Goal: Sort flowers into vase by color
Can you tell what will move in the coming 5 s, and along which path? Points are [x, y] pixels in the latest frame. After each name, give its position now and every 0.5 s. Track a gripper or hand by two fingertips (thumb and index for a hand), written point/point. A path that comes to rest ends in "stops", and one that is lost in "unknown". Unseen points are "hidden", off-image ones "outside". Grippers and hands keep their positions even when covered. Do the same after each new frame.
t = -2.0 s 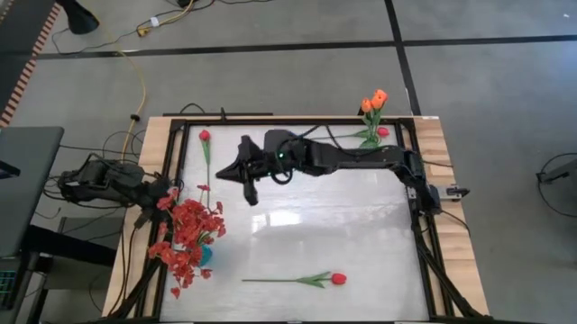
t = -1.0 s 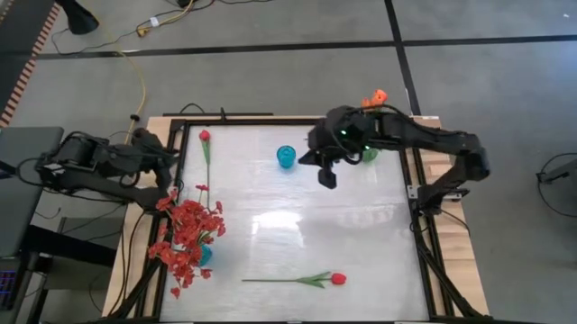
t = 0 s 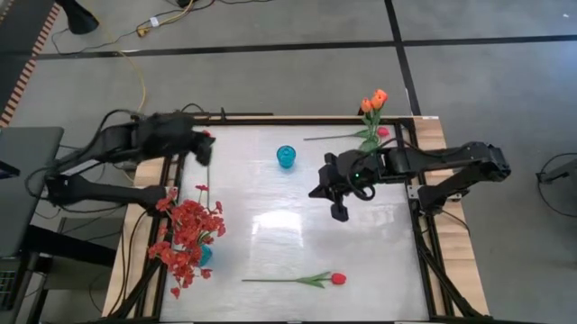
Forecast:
red tulip: [206, 167] [206, 167] [206, 167] [206, 167] [206, 167] [206, 167] [219, 144] [240, 107] [279, 108] [285, 107] [287, 108]
robot's left gripper: [211, 135]/[215, 138] [210, 139]/[215, 141] [204, 150]/[213, 152] [204, 164]/[213, 165] [205, 169]/[214, 170] [204, 170]/[213, 170] [213, 168]/[214, 168] [242, 112]/[242, 112] [280, 120]/[280, 120] [288, 118]/[288, 118] [288, 118]/[288, 118]
robot's right gripper: [310, 196]/[310, 195] [327, 202]/[327, 201] [335, 199]/[335, 199] [335, 200]/[335, 199] [335, 200]/[335, 200] [335, 197]/[335, 196] [335, 195]/[335, 195] [318, 171]/[318, 171] [317, 177]/[317, 177] [321, 181]/[321, 180] [323, 184]/[324, 184]

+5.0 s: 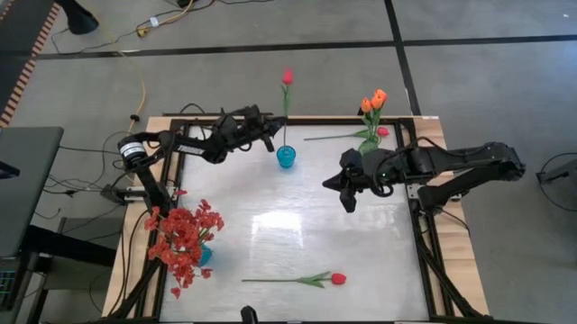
red tulip: [287, 108] [293, 120] [295, 126] stops
red tulip: [297, 280] [297, 280] [297, 280] [297, 280] [297, 280] [297, 280] [297, 280] [297, 280] [297, 280] [295, 280] [309, 271]
robot's left gripper: [288, 118]/[288, 118] [292, 131]/[292, 131] [293, 134]/[294, 137] [289, 134]/[291, 140] [264, 140]/[267, 146] [267, 169]/[268, 177] [270, 181]/[269, 189] stops
robot's right gripper: [323, 184]/[324, 184] [323, 185]/[324, 184] [324, 186]/[324, 186] [324, 192]/[324, 191] [322, 182]/[322, 182] [318, 217]/[318, 216] [306, 269]/[306, 266] [297, 285]/[294, 273] [294, 288]/[292, 274] [290, 288]/[289, 276] [303, 273]/[303, 272]

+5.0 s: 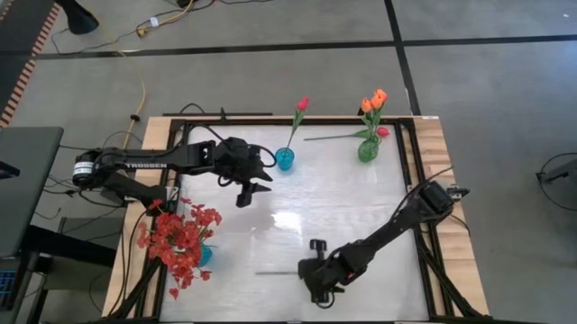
red tulip: [309, 271] [311, 223] [293, 195] [282, 185] [281, 183] [278, 182] [278, 183] [281, 179] [289, 151] [287, 133] [282, 119]
robot's left gripper: [272, 182]/[270, 190] [276, 176]/[275, 183] [270, 185]/[270, 191] [273, 180]/[274, 184] [273, 185]/[274, 188] [275, 188]/[275, 191] [274, 190]/[274, 190] [274, 191]/[274, 191] [282, 165]/[282, 165] [286, 126]/[286, 126] [277, 117]/[277, 117]
robot's right gripper: [303, 273]/[303, 272] [311, 225]/[311, 224] [288, 196]/[288, 195] [279, 188]/[278, 188] [278, 185]/[278, 185] [276, 183]/[276, 183] [275, 185]/[275, 185] [274, 191]/[272, 186] [287, 200]/[287, 183] [319, 207]/[321, 194] [327, 213]/[329, 202]

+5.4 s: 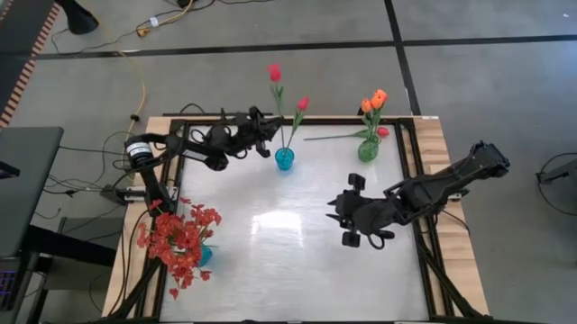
red tulip: [279, 107] [280, 110] [280, 111] [283, 112] [290, 115] [295, 120] [299, 133] [299, 139] stops
robot's left gripper: [284, 119]/[284, 119] [285, 123]/[285, 123] [282, 124]/[282, 124] [286, 124]/[286, 124] [291, 123]/[291, 123] [294, 131]/[294, 131] [295, 136]/[295, 137] [289, 133]/[288, 137] [277, 113]/[277, 115] [290, 104]/[293, 107] [293, 103]/[297, 105]

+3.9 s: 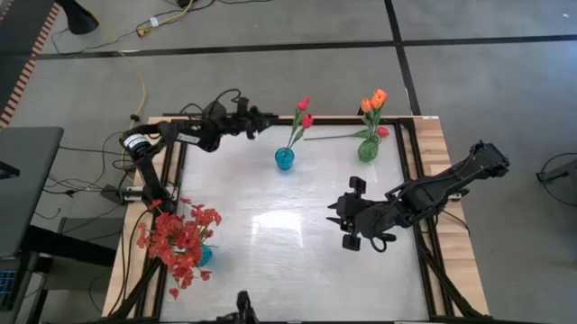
hand on the left: outside outside outside [281, 304]/[260, 306] [276, 313]/[260, 314] [273, 318]/[261, 319] outside outside outside outside outside
robot's left gripper: [279, 118]/[279, 121] [288, 107]/[291, 110] [294, 104]/[298, 106] [287, 98]/[292, 98] [294, 103]/[299, 104] [278, 95]/[282, 99] [275, 99]/[279, 103] [283, 105]/[287, 108] [287, 111]/[291, 114] [289, 115]/[292, 118] [289, 115]/[293, 119]
robot's right gripper: [327, 218]/[329, 207] [327, 217]/[329, 207] [328, 219]/[330, 210] [326, 220]/[329, 210] [323, 219]/[326, 209] [323, 196]/[327, 188] [350, 132]/[355, 128] [395, 61]/[401, 61] [368, 64]/[372, 66] [354, 108]/[358, 107] [348, 120]/[351, 116]

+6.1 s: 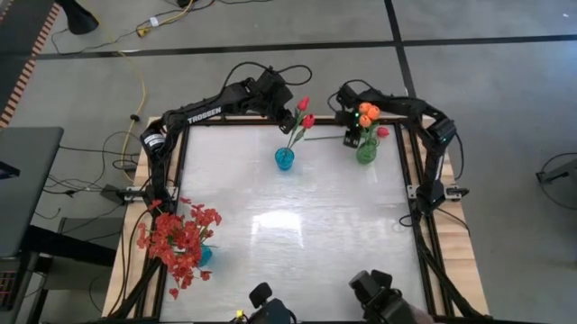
red tulip: [348, 135] [348, 135] [348, 136] [349, 126] [347, 102] [355, 61] [356, 39] [333, 78] [309, 122] [308, 127] [307, 132]
hand on the right: [397, 317]/[407, 304] [393, 314]/[400, 300] [390, 312]/[395, 297] [387, 306]/[390, 290] [392, 296]/[394, 276] [418, 294]/[428, 274] outside outside outside outside outside
robot's left gripper: [289, 115]/[293, 119] [289, 115]/[292, 119] [287, 117]/[291, 121] [287, 117]/[291, 121] [287, 116]/[291, 121] [287, 116]/[291, 121] [277, 104]/[281, 107] [269, 96]/[271, 98] [281, 115]/[279, 117] [302, 141]/[303, 145] [302, 141]/[303, 143]
robot's right gripper: [351, 139]/[353, 133] [346, 141]/[347, 134] [348, 141]/[348, 139] [347, 129]/[347, 129] [342, 91]/[342, 91] [352, 43]/[352, 43] [355, 30]/[356, 30] [322, 75]/[322, 75] [306, 122]/[306, 122] [304, 131]/[304, 131] [304, 132]/[304, 132]

